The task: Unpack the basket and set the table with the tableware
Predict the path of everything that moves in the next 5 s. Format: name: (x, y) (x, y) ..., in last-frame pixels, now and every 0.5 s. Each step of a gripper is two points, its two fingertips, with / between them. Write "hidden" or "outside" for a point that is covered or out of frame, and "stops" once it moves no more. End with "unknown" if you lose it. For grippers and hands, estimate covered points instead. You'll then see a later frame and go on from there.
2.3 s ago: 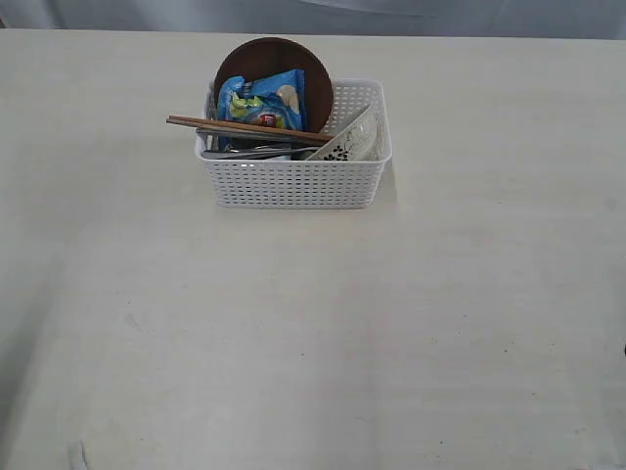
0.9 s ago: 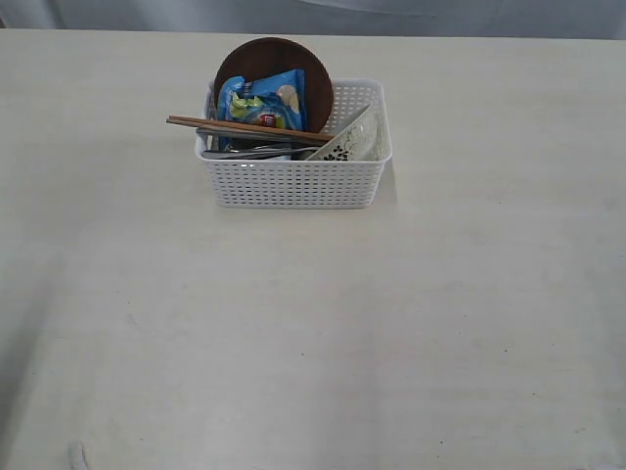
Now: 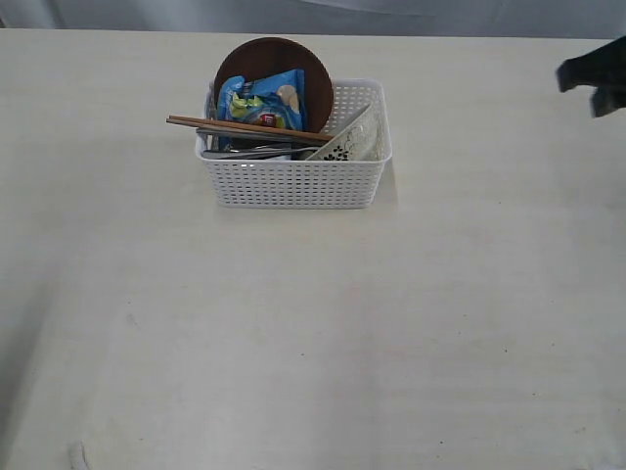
wooden chopstick: (251, 127) (251, 127) (251, 127) (251, 127) (251, 123) (247, 122) (246, 122) (246, 123) (250, 117) (247, 84) (394, 35)
white patterned bowl: (344, 141) (344, 141) (344, 141) (344, 141) (344, 141) (339, 139) (337, 138) (337, 138) (339, 152) stops
robot's right gripper: (604, 112)/outside (327, 123)/(363, 100) (228, 156)/(252, 121) (246, 153)/(264, 121) (241, 155)/(258, 128) (253, 135)/(253, 135) (228, 134)/(240, 113) (216, 147)/(233, 117) (227, 124)/(230, 118) (209, 79)/(213, 72) outside

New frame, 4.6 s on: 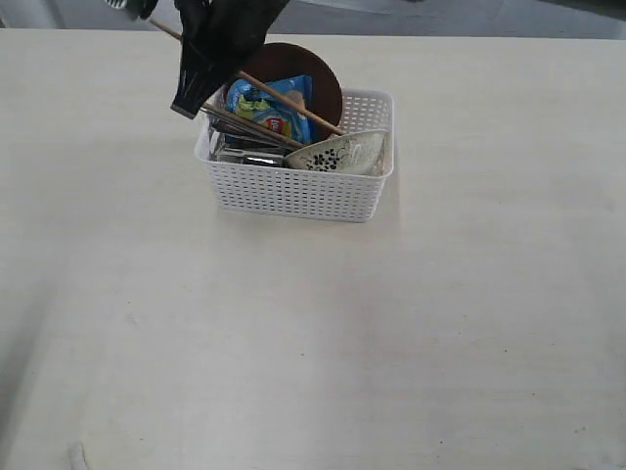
white plastic basket: (295, 153) (295, 153) (295, 153) (295, 153) (295, 153) (295, 153) (295, 153) (295, 153) (304, 150) (317, 140) (317, 138)
wooden chopstick: (246, 76) (431, 25) (535, 196) (549, 277) (531, 283) stops
wooden chopstick: (246, 122) (246, 122) (246, 122) (246, 122) (246, 122) (246, 122) (246, 122) (246, 122) (253, 114) (264, 92) (247, 92)
white patterned bowl: (339, 156) (339, 156) (339, 156) (339, 156) (339, 156) (339, 156) (339, 156) (339, 156) (346, 150) (360, 124) (383, 107)
metal fork: (277, 152) (277, 152) (277, 152) (277, 152) (277, 152) (277, 152) (277, 152) (277, 152) (286, 142) (302, 111) (305, 105)
brown round plate: (284, 96) (284, 96) (284, 96) (284, 96) (284, 96) (284, 96) (284, 96) (284, 96) (291, 93) (307, 83) (307, 82)
blue chip bag: (270, 111) (270, 111) (270, 111) (270, 111) (270, 111) (270, 111) (270, 111) (270, 111) (274, 105) (283, 92) (285, 93)
metal knife: (264, 135) (264, 135) (264, 135) (264, 135) (264, 135) (264, 135) (264, 135) (264, 135) (271, 127) (284, 104) (278, 97)
steel cup: (250, 162) (250, 162) (250, 162) (250, 162) (250, 162) (250, 162) (250, 162) (250, 162) (259, 155) (271, 145) (272, 143)
robot's right gripper: (205, 62)/(209, 55) outside (533, 171)/(541, 169) (517, 224)/(526, 224) (480, 182)/(522, 181) (347, 133)/(370, 108) (326, 164)/(338, 129) (335, 179)/(340, 144) (343, 178)/(343, 172) (350, 146)/(350, 143) (377, 125)/(377, 121)

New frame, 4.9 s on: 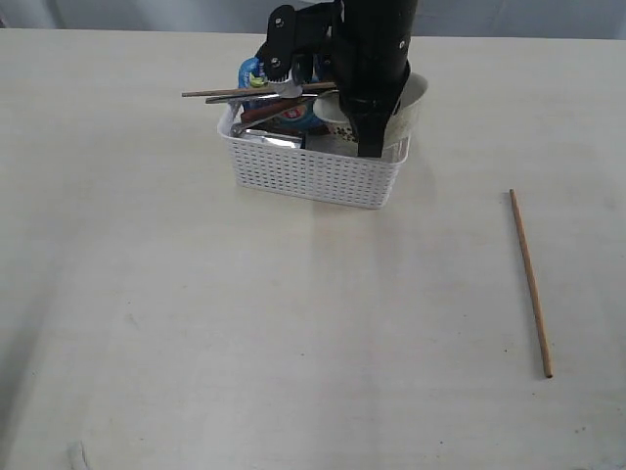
white plastic basket: (317, 138) (318, 138) (319, 138) (319, 138) (319, 138) (319, 138) (319, 138) (319, 138) (319, 138) (332, 129) (357, 145)
wooden chopstick: (261, 90) (191, 98) (154, 104) (141, 108) (128, 113) stops
white patterned bowl: (371, 111) (433, 92) (482, 116) (523, 169) (563, 221) (486, 251) (471, 262) (475, 261) stops
metal fork: (303, 104) (312, 109) (316, 116) (317, 125) (319, 134) (319, 134) (319, 134) (319, 134) (319, 134) (329, 121) (352, 134)
brown round plate: (307, 82) (308, 82) (308, 81) (308, 81) (308, 81) (308, 81) (308, 81) (308, 81) (308, 81) (321, 73) (353, 87)
blue chip bag: (283, 92) (292, 98) (295, 100) (295, 98) (294, 96) (294, 96) (294, 96) (294, 96) (294, 96) (306, 89) (335, 101)
metal knife: (284, 96) (256, 99) (250, 103) (260, 107) (269, 112) (269, 112) (269, 112) (269, 112) (269, 112) (285, 98) (318, 116)
brown wooden spoon: (303, 102) (310, 106) (314, 115) (316, 126) (318, 138) (318, 138) (318, 138) (318, 138) (318, 138) (329, 129) (349, 147)
steel cup: (271, 143) (274, 143) (276, 143) (276, 143) (276, 143) (276, 143) (276, 143) (276, 143) (276, 143) (286, 129) (309, 135)
robot's right gripper: (364, 141)/(364, 137) (408, 116)/(408, 112) (464, 98)/(464, 94) (490, 89)/(492, 85) (517, 214)/(521, 213) (450, 275)/(453, 271) (434, 313)/(453, 278) (407, 227)/(437, 184) (240, 141)/(269, 113) (253, 132)/(279, 104) (271, 133)/(273, 131)

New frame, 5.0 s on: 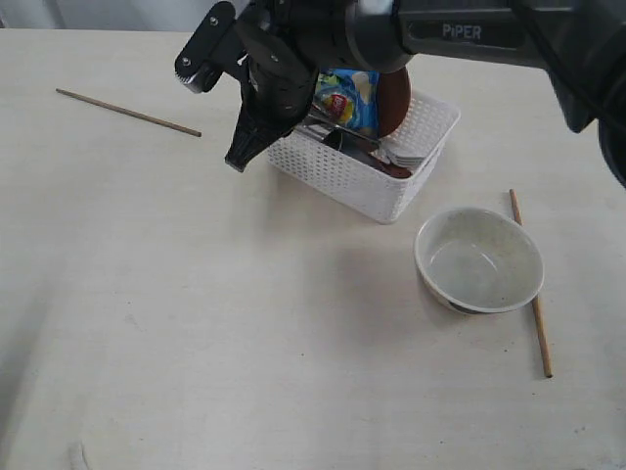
white plastic basket: (357, 145) (295, 189) (263, 209) (263, 209) (263, 209) (261, 209) (260, 209) (260, 209) (260, 209) (260, 209) (253, 186)
metal fork: (352, 134) (297, 184) (273, 204) (273, 204) (273, 193) (268, 175) (267, 139) (267, 164) (271, 256) (283, 279) hidden
brown round plate: (353, 87) (287, 129) (257, 145) (257, 145) (257, 145) (258, 144) (258, 144) (258, 144) (258, 144) (258, 144) (240, 127)
blue chip bag: (335, 101) (271, 141) (244, 164) (244, 164) (244, 163) (243, 162) (243, 163) (243, 164) (243, 164) (243, 164) (228, 145)
metal knife: (318, 116) (277, 179) (256, 201) (256, 201) (252, 195) (242, 175) (241, 184) (245, 201) (245, 201) (245, 201) hidden
brown wooden spoon: (349, 147) (294, 190) (272, 208) (272, 208) (272, 208) (269, 206) (272, 207) (277, 209) (277, 209) (277, 209) hidden
steel cup: (309, 135) (246, 194) (219, 220) (219, 220) (219, 220) (215, 216) (213, 214) (213, 214) (213, 214) hidden hidden
robot's right gripper: (271, 133)/(273, 131) (200, 204)/(201, 201) (155, 237)/(180, 196) (185, 206)/(209, 169) (211, 194)/(216, 185) (207, 165)/(208, 162) (191, 102)/(193, 99) (191, 86)/(193, 83) (173, 274)/(176, 271) (201, 277)/(202, 274) (207, 221)/(207, 218)

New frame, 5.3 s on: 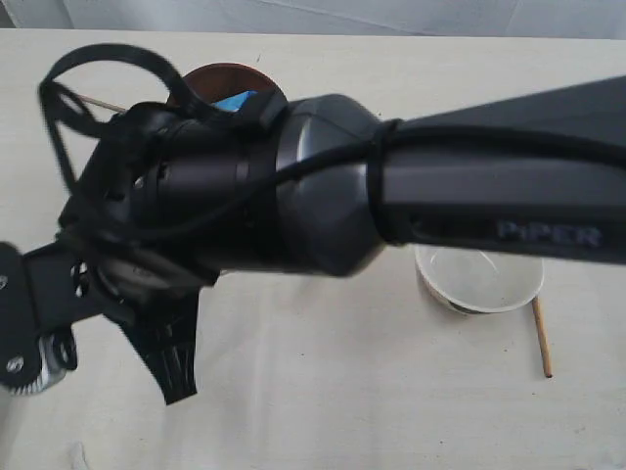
metal fork: hidden (219, 308) (230, 318) (233, 328) hidden (233, 328) (234, 328) (240, 330) (257, 340) (275, 339) (275, 340)
robot's right gripper: (155, 297)/(155, 294) (168, 387)/(165, 385) (186, 390)/(183, 388) (215, 397)/(171, 363) (195, 384)/(236, 356) (200, 365)/(267, 354) (201, 368)/(246, 358) (225, 354)/(228, 353) (235, 362)/(237, 363) (235, 337)/(278, 366) (244, 334)/(284, 357)

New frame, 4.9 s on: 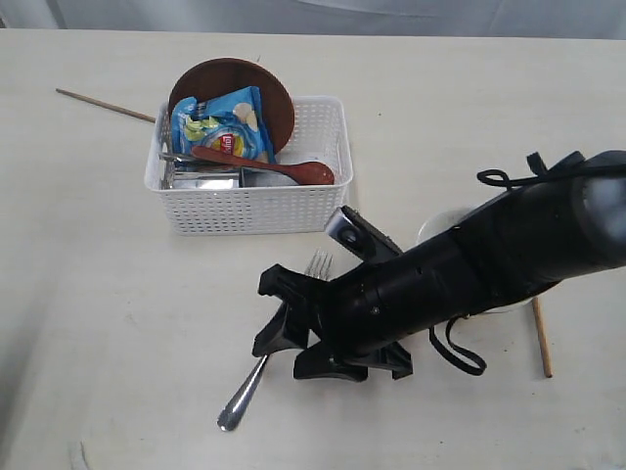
metal fork: (275, 340) (275, 340) (275, 340) (281, 343) (297, 353) (311, 333) (314, 327) stops
robot's right gripper: (250, 346)/(290, 370) (274, 353)/(319, 351) (257, 340)/(302, 344) (255, 344)/(298, 350) (293, 360)/(299, 359) (310, 330)/(315, 330) (256, 300)/(316, 293) (188, 146)/(227, 134) (196, 184)/(228, 162) (195, 173)/(225, 150) (229, 161)/(229, 161)

